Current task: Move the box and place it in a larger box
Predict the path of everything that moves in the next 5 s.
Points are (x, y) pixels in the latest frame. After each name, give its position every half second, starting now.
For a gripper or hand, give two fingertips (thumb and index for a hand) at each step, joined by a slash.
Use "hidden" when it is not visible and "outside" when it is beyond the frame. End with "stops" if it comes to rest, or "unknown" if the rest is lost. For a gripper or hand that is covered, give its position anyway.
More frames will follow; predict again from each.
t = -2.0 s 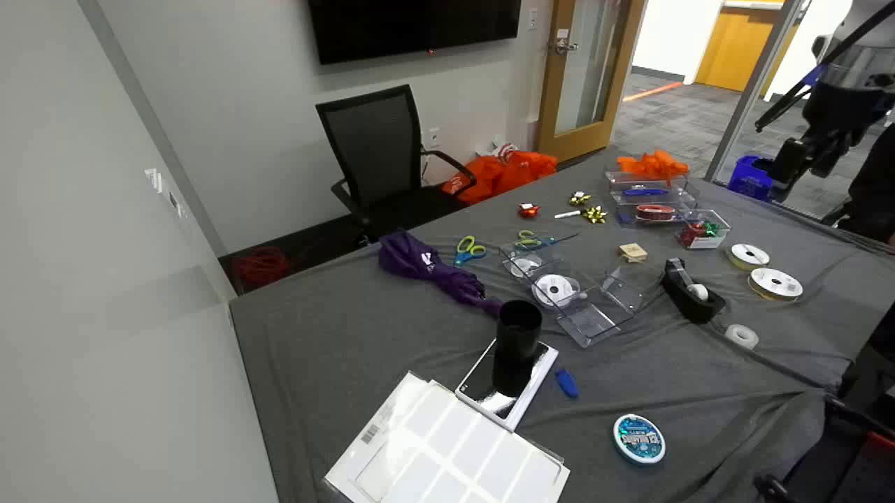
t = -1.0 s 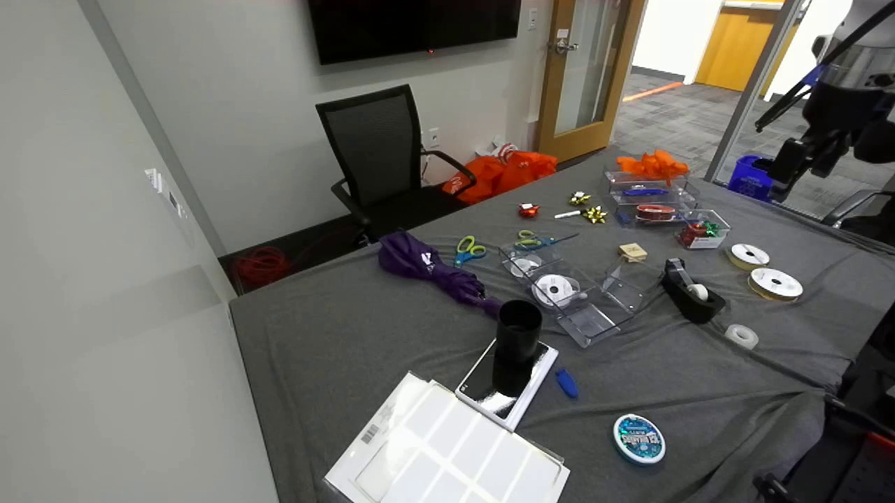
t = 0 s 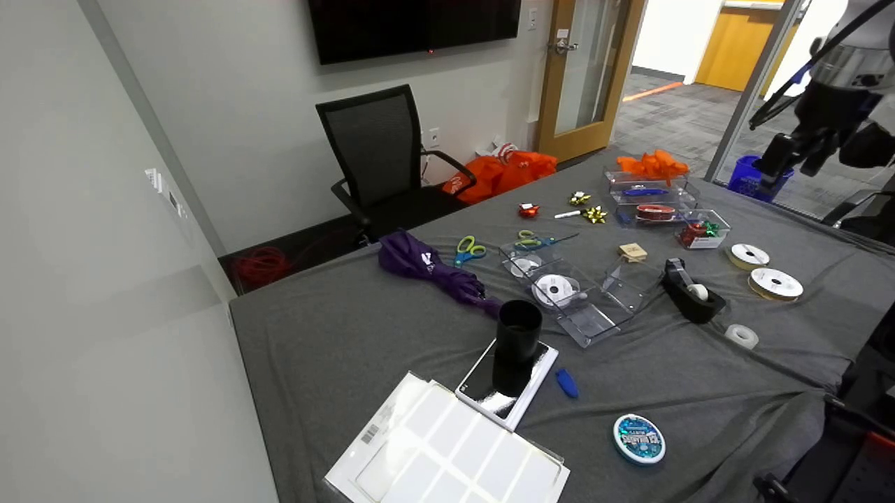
human hand: outside (887, 145)/(892, 152) (888, 159)/(893, 166) (887, 155)/(894, 162) (885, 149)/(894, 156) (880, 168)/(891, 177) (888, 194)/(893, 201) (890, 197)/(894, 204) outside outside outside
gripper: (804, 171)/(766, 189) (768, 166)/(729, 174) (735, 174)/(701, 179) (726, 174)/(695, 179) (722, 179)/(691, 184) (702, 186)/(674, 188) (686, 204)/(660, 206) (688, 223)/(663, 225) (684, 225)/(667, 227) (675, 223)/(672, 223) (678, 207)/(677, 207)

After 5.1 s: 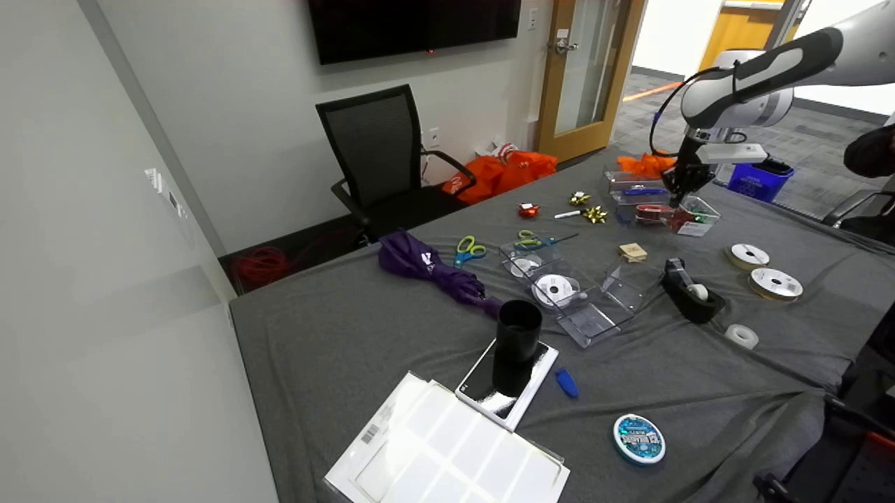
small clear box with gift bows: (694, 217) (689, 221) (684, 226) (674, 233) (662, 243) (668, 250) (673, 253) (656, 268) (649, 272) (654, 264) (655, 263)
human hand: outside outside outside (885, 78)/(893, 82) (889, 87)/(894, 92) outside outside (884, 96)/(892, 102) (886, 95)/(893, 100) (889, 96)/(894, 102) outside
gripper: (676, 205)/(674, 205) (664, 214)/(662, 214) (668, 216)/(667, 217) (659, 224)/(658, 225) (647, 243)/(646, 244) (663, 248)/(663, 249) (661, 248)/(661, 249) (645, 258)/(645, 259) (640, 263)/(639, 263) (647, 251)/(647, 252) (649, 250)/(648, 250)

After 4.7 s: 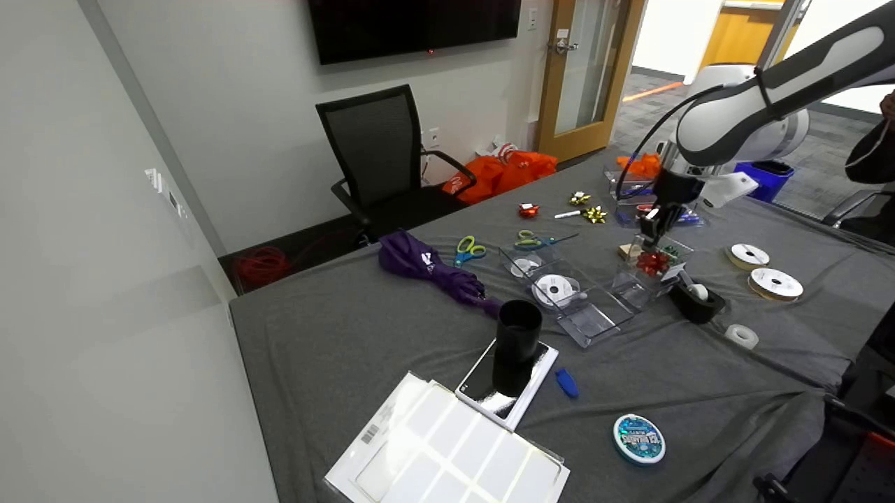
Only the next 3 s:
small clear box with gift bows: (657, 260) (654, 267) (650, 272) (650, 272) (650, 271) (645, 278) (645, 278)
gripper: (648, 248)/(647, 249) (651, 255)/(645, 257) (660, 253)/(640, 260) (679, 239)/(652, 256) (690, 238)/(659, 260) (665, 247)/(635, 268) (668, 247)/(640, 268)

